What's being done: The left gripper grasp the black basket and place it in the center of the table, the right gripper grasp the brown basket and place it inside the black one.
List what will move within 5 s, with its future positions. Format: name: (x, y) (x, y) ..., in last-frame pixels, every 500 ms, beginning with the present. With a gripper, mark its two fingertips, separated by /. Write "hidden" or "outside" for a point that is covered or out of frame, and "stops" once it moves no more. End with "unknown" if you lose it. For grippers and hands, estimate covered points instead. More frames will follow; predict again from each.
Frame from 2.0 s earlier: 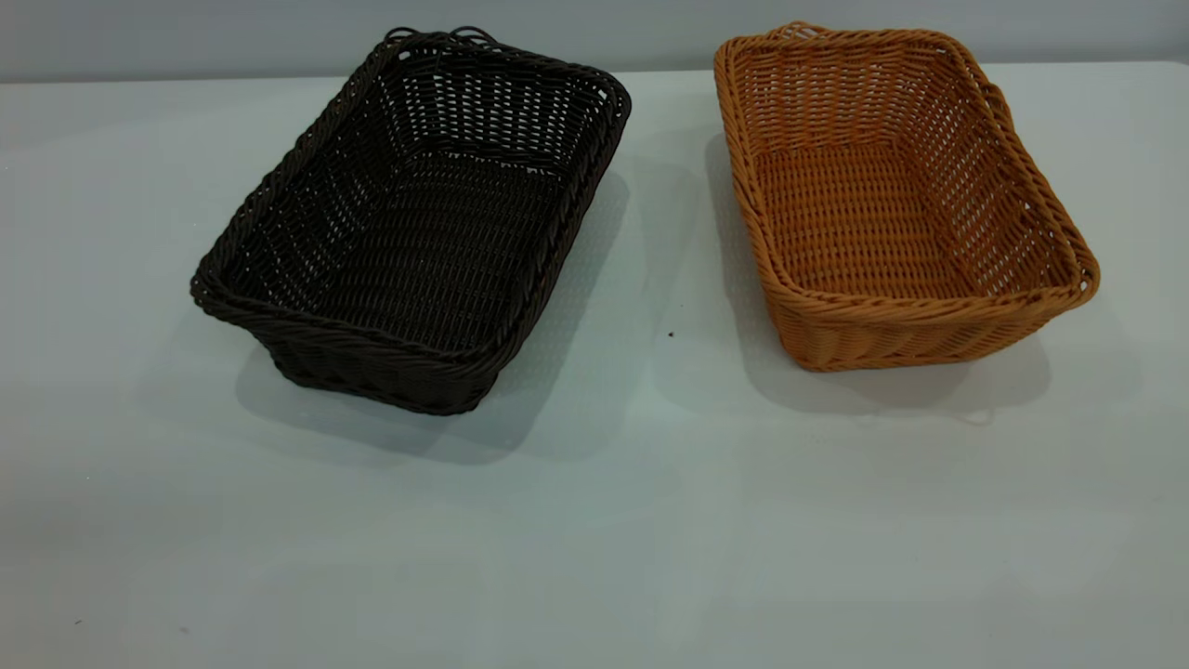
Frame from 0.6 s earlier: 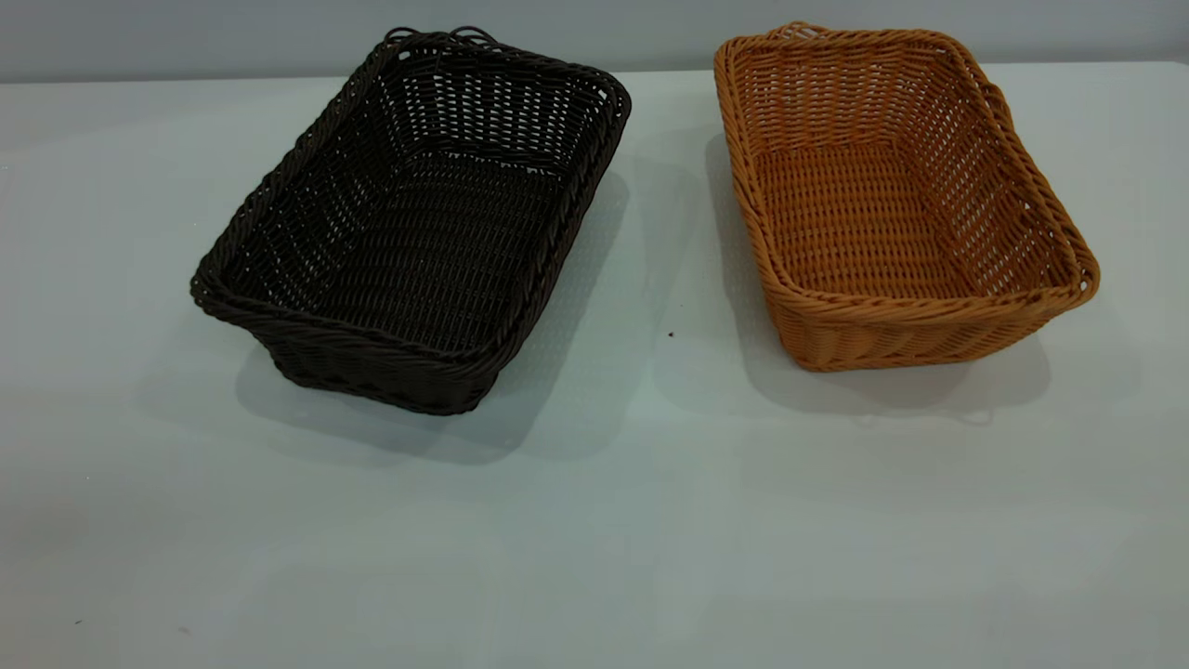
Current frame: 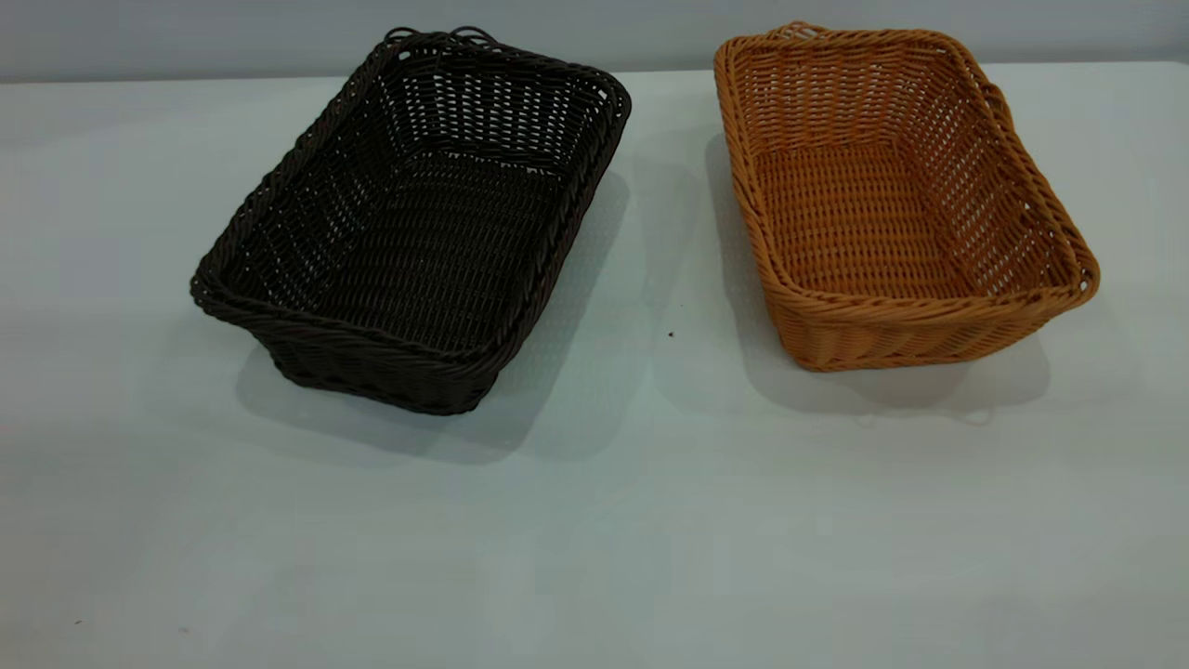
black wicker basket: (416, 223) (416, 223) (416, 223) (416, 223) (416, 223) (402, 233) (388, 243) (377, 250) (463, 273) (522, 302) (529, 307)
brown wicker basket: (895, 201) (895, 201) (895, 201) (895, 201) (895, 201) (894, 157) (893, 113) (913, 57) (945, 4) (956, 0) (907, 0)
robot's left gripper: outside outside outside outside/(23, 13) (74, 88)/(153, 79) (267, 162)/(329, 163) (335, 208)/(351, 213) (319, 199)/(324, 205) (494, 184)/(493, 192) (558, 206)/(557, 225) (570, 56)/(570, 113)
robot's right gripper: outside (1095, 246)/outside (762, 227)/(827, 325) (826, 255)/(862, 343) (857, 292)/(880, 372) (847, 274)/(868, 352) (865, 286)/(868, 299) (990, 152)/(994, 162) (1087, 33)/(1093, 43) outside/(1105, 3) outside/(1103, 7)

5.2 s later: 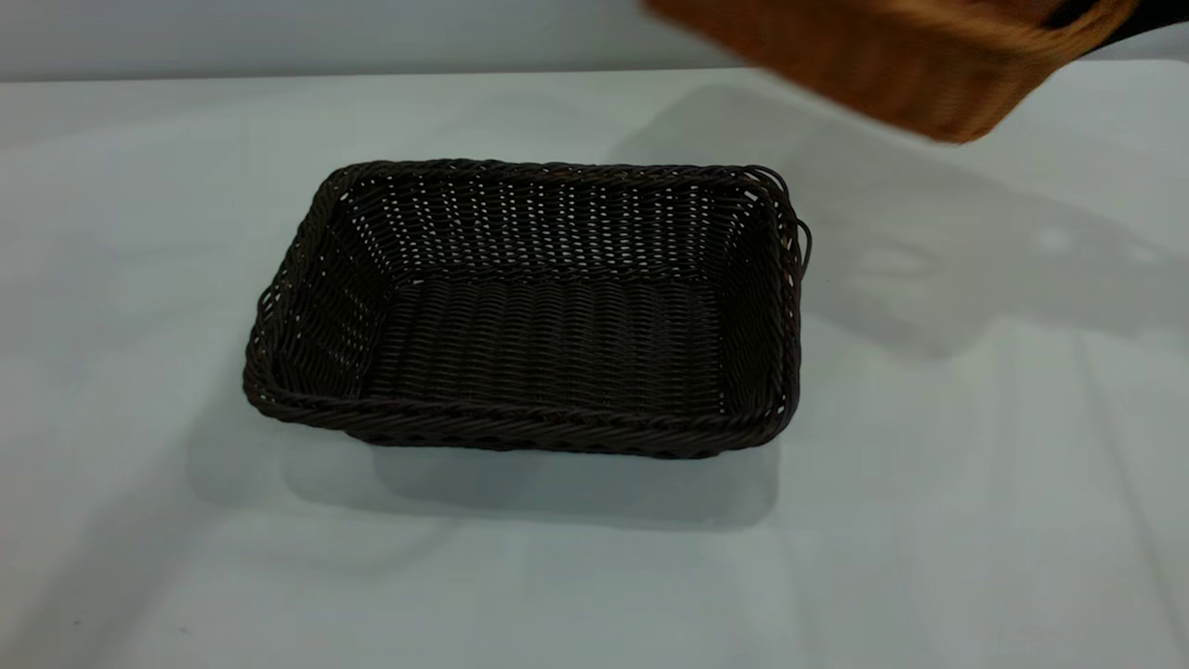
brown wicker basket: (882, 0) (682, 144) (529, 251) stops
robot's right gripper: (1042, 36)/(1049, 45) (814, 172)/(823, 178) (765, 268)/(775, 272) (746, 274)/(800, 298) (835, 173)/(918, 192) outside outside outside outside outside outside

